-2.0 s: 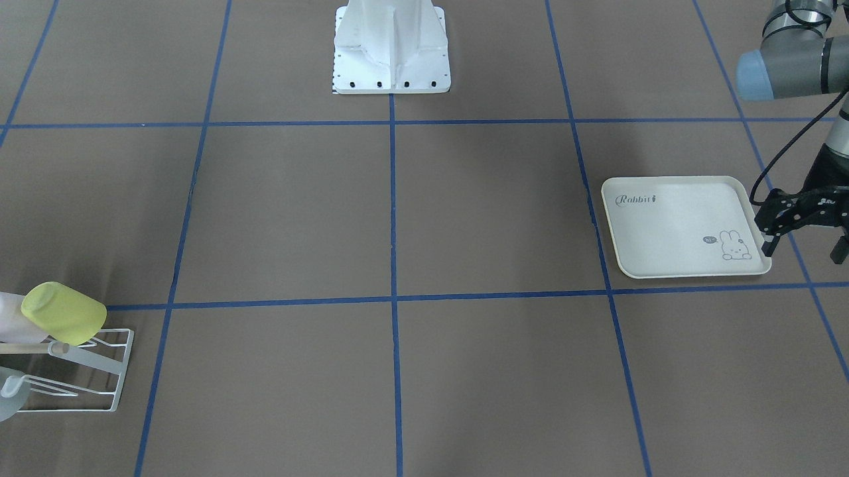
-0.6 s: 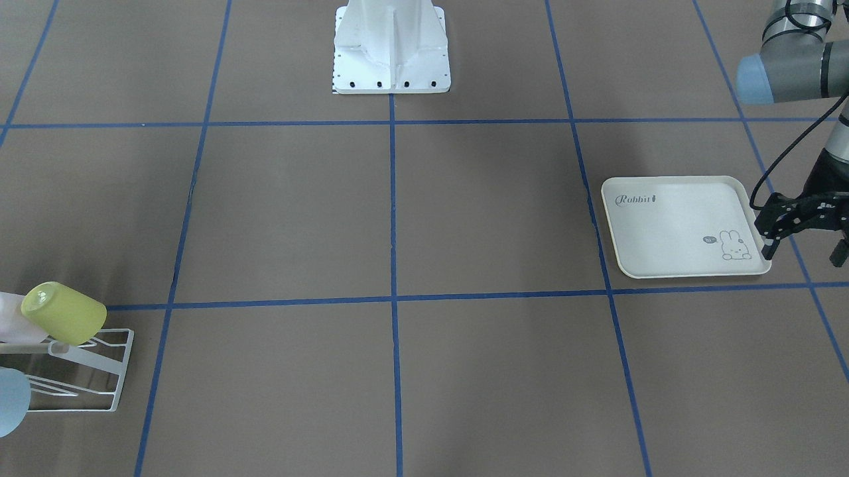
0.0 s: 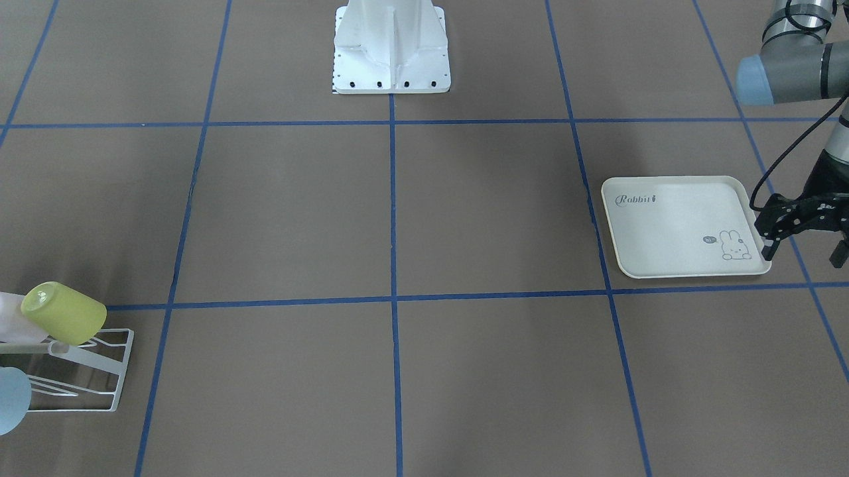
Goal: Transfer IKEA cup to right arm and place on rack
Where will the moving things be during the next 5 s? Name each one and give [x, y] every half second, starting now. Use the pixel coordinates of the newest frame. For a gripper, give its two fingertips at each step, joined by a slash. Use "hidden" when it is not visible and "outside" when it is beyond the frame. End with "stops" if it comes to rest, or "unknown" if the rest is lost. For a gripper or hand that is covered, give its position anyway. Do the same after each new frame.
light blue cup: [3, 400] [5, 396] [8, 391] [14, 387] [21, 383] [27, 379] [30, 384] [33, 389] stops
robot's left gripper: [832, 265]/[768, 258] [831, 265]/[768, 258] [831, 265]/[767, 258] [831, 265]/[767, 259] [831, 266]/[767, 259] [831, 266]/[767, 259] [831, 266]/[767, 259] [830, 267]/[766, 260] [846, 268]/[779, 262] outside/[830, 243] outside
robot's right gripper: outside outside outside [11, 381]/outside [23, 376]/outside [25, 374]/outside [31, 370]/outside [24, 371]/outside outside outside outside

